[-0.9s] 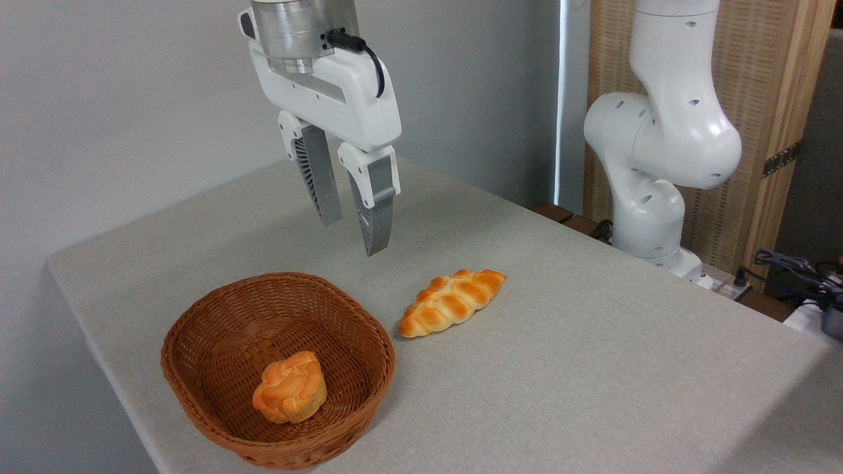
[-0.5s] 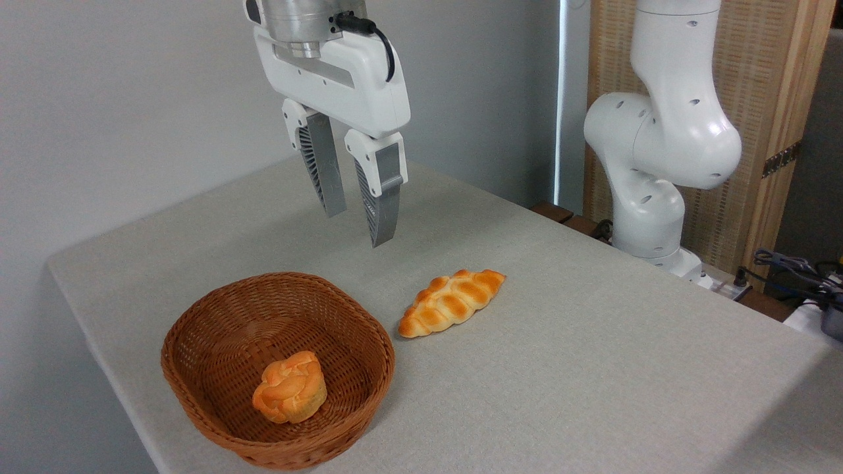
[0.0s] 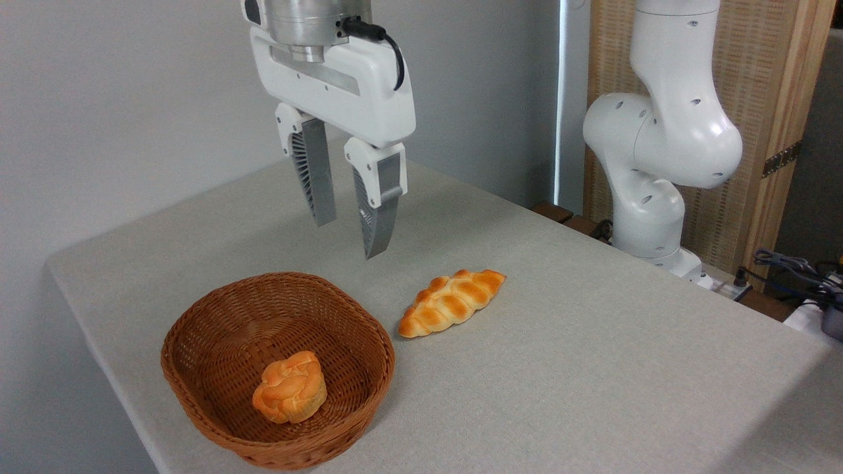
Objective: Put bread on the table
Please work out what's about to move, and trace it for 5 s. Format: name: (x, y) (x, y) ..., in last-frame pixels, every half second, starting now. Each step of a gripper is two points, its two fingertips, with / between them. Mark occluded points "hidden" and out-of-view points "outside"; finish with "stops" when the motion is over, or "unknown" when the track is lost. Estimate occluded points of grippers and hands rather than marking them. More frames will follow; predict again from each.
round orange bread bun: (290, 387) (290, 387) (290, 388) (288, 387) (286, 375) (284, 364) (298, 342) (374, 314) (424, 317) (456, 319) (465, 329)
robot gripper: (324, 222)/(374, 255) (279, 276)/(319, 314) (263, 335)/(292, 372) (285, 369)/(309, 404) (281, 370)/(299, 397) (277, 365)/(292, 387) (290, 338)/(307, 360) (365, 309)/(386, 331) (416, 313)/(435, 334) (449, 318)/(466, 337) (458, 325)/(477, 345)

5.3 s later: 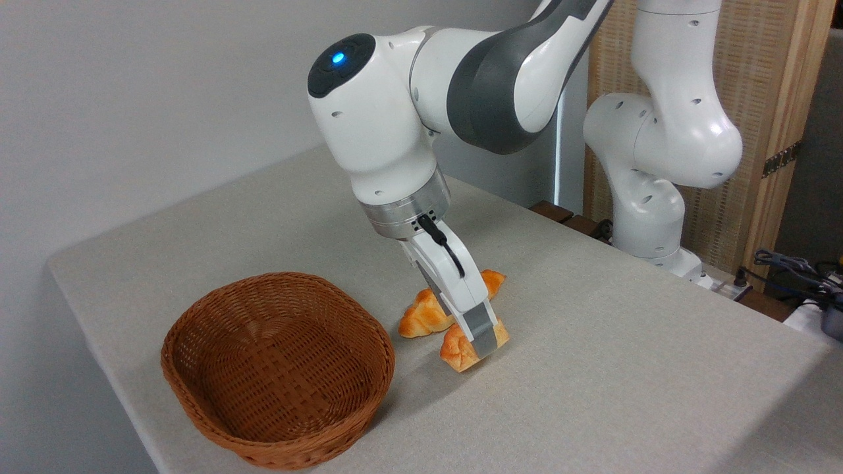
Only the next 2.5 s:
round orange bread bun: (474, 342) (489, 355) (501, 366) stops
robot gripper: (466, 333)/(486, 354) (403, 283)/(436, 312) (351, 243)/(395, 277) (340, 238)/(385, 270) (329, 234)/(375, 264) (320, 230)/(367, 259)

